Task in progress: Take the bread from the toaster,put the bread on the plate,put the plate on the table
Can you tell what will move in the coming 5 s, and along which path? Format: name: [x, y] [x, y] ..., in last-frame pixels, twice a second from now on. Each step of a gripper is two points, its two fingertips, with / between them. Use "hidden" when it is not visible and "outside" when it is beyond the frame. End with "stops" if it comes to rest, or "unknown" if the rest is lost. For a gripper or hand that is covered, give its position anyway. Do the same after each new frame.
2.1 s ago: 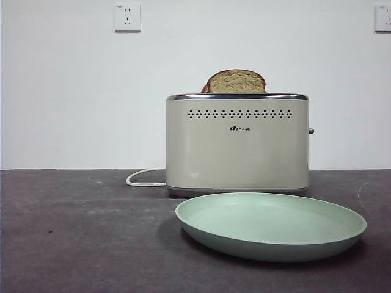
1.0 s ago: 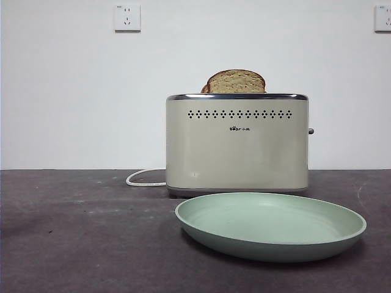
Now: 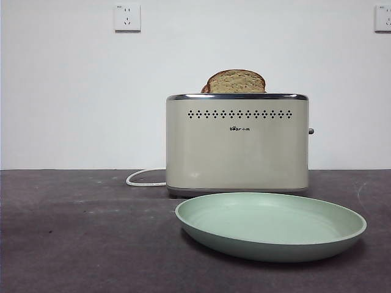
slice of bread: [236, 103] [236, 103] [236, 103] [236, 103] [236, 103] [236, 103] [237, 102] [237, 89] [226, 43] [208, 6] hidden
left gripper: outside outside outside outside [182, 26]/[211, 8] [212, 63]/[241, 51] [220, 81]/[243, 78] [227, 66]/[233, 66] [225, 36]/[230, 37] outside outside

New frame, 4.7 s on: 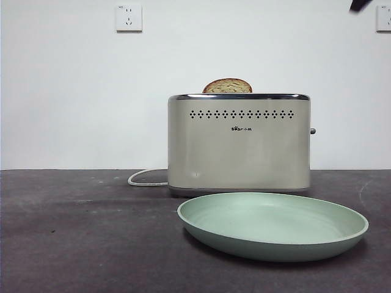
slice of bread: hidden hidden [84, 9] [90, 7] [131, 4] [178, 33] [188, 87] [185, 114] [200, 148] [207, 209] [203, 224]
light green plate: [271, 226] [271, 226] [271, 226] [271, 226] [257, 199] [222, 151] [187, 123] [185, 129] [200, 154] [210, 212] [205, 230]
left gripper: outside outside outside outside outside outside [152, 41]/[184, 19] [112, 53]/[167, 31] [92, 0]/[141, 16] outside outside
right gripper: [353, 11]/[390, 37] [330, 80]/[379, 111] [323, 147]/[374, 174] [330, 199]/[364, 212] [322, 188]/[337, 193] [296, 143]/[302, 147] [273, 116]/[280, 120] [273, 118]/[279, 122] [281, 138]/[287, 140] [284, 192]/[289, 193] [277, 213]/[288, 214]

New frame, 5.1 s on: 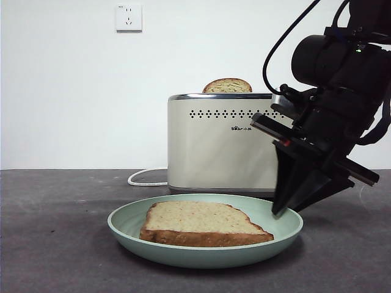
right gripper: [276, 215]/[288, 215] [261, 116]/[307, 140] outside outside outside outside outside outside outside outside outside

